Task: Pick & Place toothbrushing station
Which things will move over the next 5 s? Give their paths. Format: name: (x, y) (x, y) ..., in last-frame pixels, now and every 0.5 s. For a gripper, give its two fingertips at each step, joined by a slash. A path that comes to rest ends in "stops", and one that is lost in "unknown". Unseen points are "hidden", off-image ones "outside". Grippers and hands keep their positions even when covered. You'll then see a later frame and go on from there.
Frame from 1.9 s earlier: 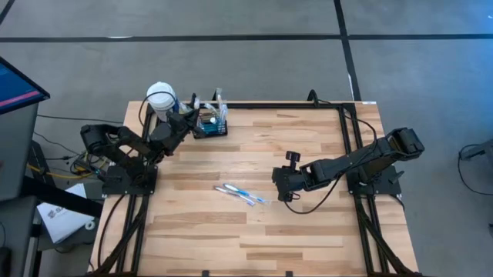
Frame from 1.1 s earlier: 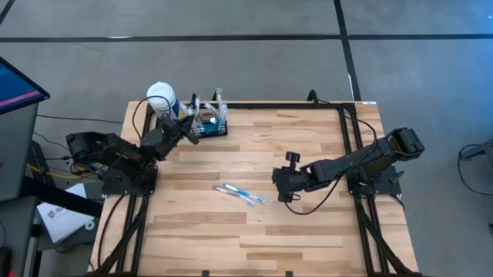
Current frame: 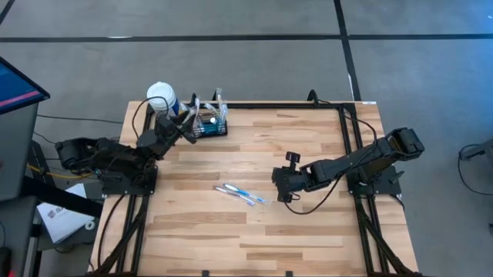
robot's left gripper: (191, 112)/(196, 115) (187, 111)/(191, 115) (197, 127)/(199, 133) (205, 138)/(206, 144) (205, 141)/(206, 147) (207, 144)/(208, 151) (220, 158)/(219, 165) (236, 175)/(235, 182) (249, 183)/(248, 190) (253, 184)/(252, 191) (253, 186)/(252, 191)
robot's right gripper: (276, 174)/(276, 174) (267, 190)/(267, 190) (267, 201)/(267, 196) (268, 205)/(268, 197) (267, 204)/(267, 200) (267, 200)/(267, 200) (263, 192)/(263, 192) (261, 188)/(261, 188) stops

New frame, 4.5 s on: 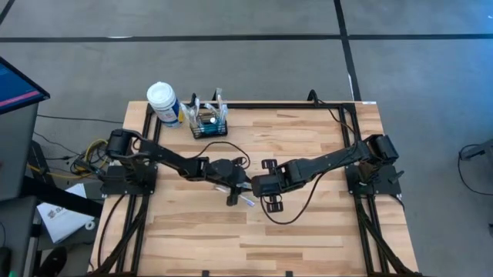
blue wrapped toothbrush: (250, 187) (248, 185) (246, 182) (245, 180) (228, 152) (214, 133) (208, 120) (211, 110) (215, 107) (217, 108) (219, 109)
robot's left gripper: (253, 184)/(252, 191) (253, 186)/(252, 191) (254, 188)/(254, 188) (253, 181)/(253, 182) (241, 149)/(242, 150) (222, 128)/(222, 129) (216, 113)/(216, 113) (218, 101)/(219, 101) (221, 96)/(221, 96) (224, 98)/(224, 98) (225, 100)/(225, 101)
robot's right gripper: (263, 188)/(263, 188) (263, 188)/(263, 188) (263, 188)/(263, 188) (267, 181)/(267, 175) (269, 180)/(269, 173) (271, 179)/(272, 173) (273, 179)/(273, 172) (273, 179)/(273, 173) stops

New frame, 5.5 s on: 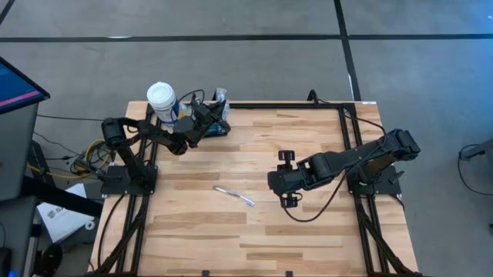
robot's left gripper: (225, 100)/(226, 101) (221, 103)/(222, 103) (220, 109)/(221, 109) (220, 111)/(221, 112) (221, 114)/(222, 114) (222, 114)/(224, 116) (218, 106)/(222, 110) (221, 122)/(224, 126) (230, 161)/(230, 166) (238, 189)/(237, 195) (243, 197)/(242, 203)
robot's right gripper: (275, 182)/(275, 176) (275, 183)/(275, 177) (276, 184)/(275, 177) (276, 184)/(275, 177) (275, 184)/(275, 177) (275, 183)/(275, 177) (275, 183)/(275, 177) (263, 189)/(263, 183) (254, 198)/(253, 193) (254, 191)/(254, 185) (256, 191)/(256, 186)

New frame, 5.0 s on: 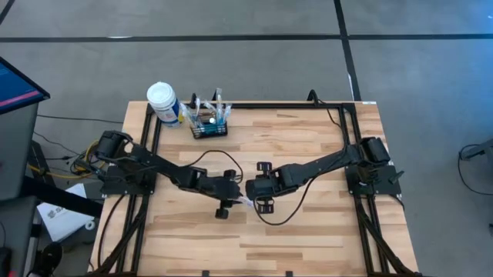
purple wrapped toothbrush: (235, 195) (235, 195) (235, 195) (235, 195) (235, 195) (236, 195) (236, 195) (236, 185) (233, 168) (221, 152) (207, 138)
robot's left gripper: (243, 197)/(242, 203) (243, 194)/(242, 200) (245, 195)/(243, 200) (245, 196)/(244, 201) (246, 197)/(245, 202) (250, 198)/(248, 203) (249, 201)/(249, 201) (252, 189)/(252, 189) (244, 166)/(244, 166) (230, 150)/(230, 150) (215, 132)/(215, 133)

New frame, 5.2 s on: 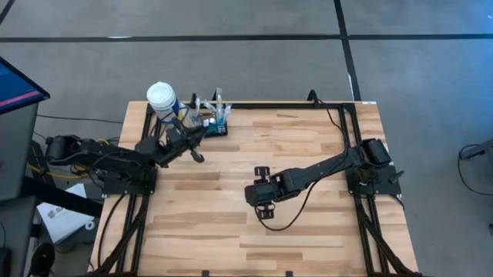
purple wrapped toothbrush: (202, 132) (201, 137) (199, 143) (197, 148) (199, 151) (204, 154) (207, 154) (208, 155) (212, 156) stops
robot's left gripper: (209, 126)/(209, 126) (207, 129)/(207, 129) (205, 135)/(205, 135) (202, 141)/(202, 142) (202, 145)/(202, 145) (213, 147)/(213, 147) (214, 147)/(214, 148) (214, 147)/(214, 149) (216, 147)/(216, 151) (216, 148)/(216, 154) (216, 151)/(216, 156)
robot's right gripper: (254, 196)/(254, 191) (247, 189)/(247, 183) (219, 168)/(220, 162) (209, 161)/(210, 155) (208, 160)/(209, 154) (209, 160)/(209, 154) (209, 158)/(209, 156) (210, 160)/(210, 158) (215, 162)/(215, 161) stops

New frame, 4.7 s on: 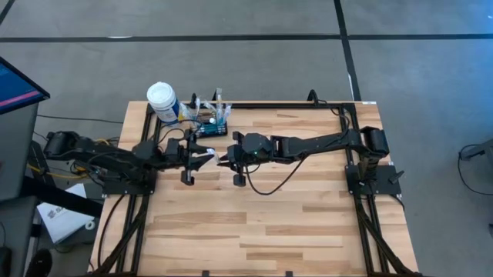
purple wrapped toothbrush: (215, 158) (216, 158) (216, 159) (216, 160) (214, 162) (214, 162) (214, 162) (214, 161) (204, 149) (192, 134) (181, 120)
robot's left gripper: (214, 149)/(214, 154) (217, 151)/(217, 156) (216, 151)/(216, 156) (216, 152)/(216, 158) (216, 153)/(216, 158) (220, 156)/(220, 161) (219, 155)/(219, 160) (219, 157)/(219, 158) (212, 141)/(212, 141) (195, 126)/(195, 126) (185, 113)/(185, 113)
robot's right gripper: (218, 163)/(218, 162) (218, 163)/(218, 162) (218, 165)/(218, 163) (218, 166)/(218, 164) (217, 168)/(218, 167) (218, 168)/(218, 166) (218, 168)/(218, 166) (219, 171)/(219, 163) (227, 159)/(228, 150) (226, 163)/(227, 156) (226, 164)/(226, 158)

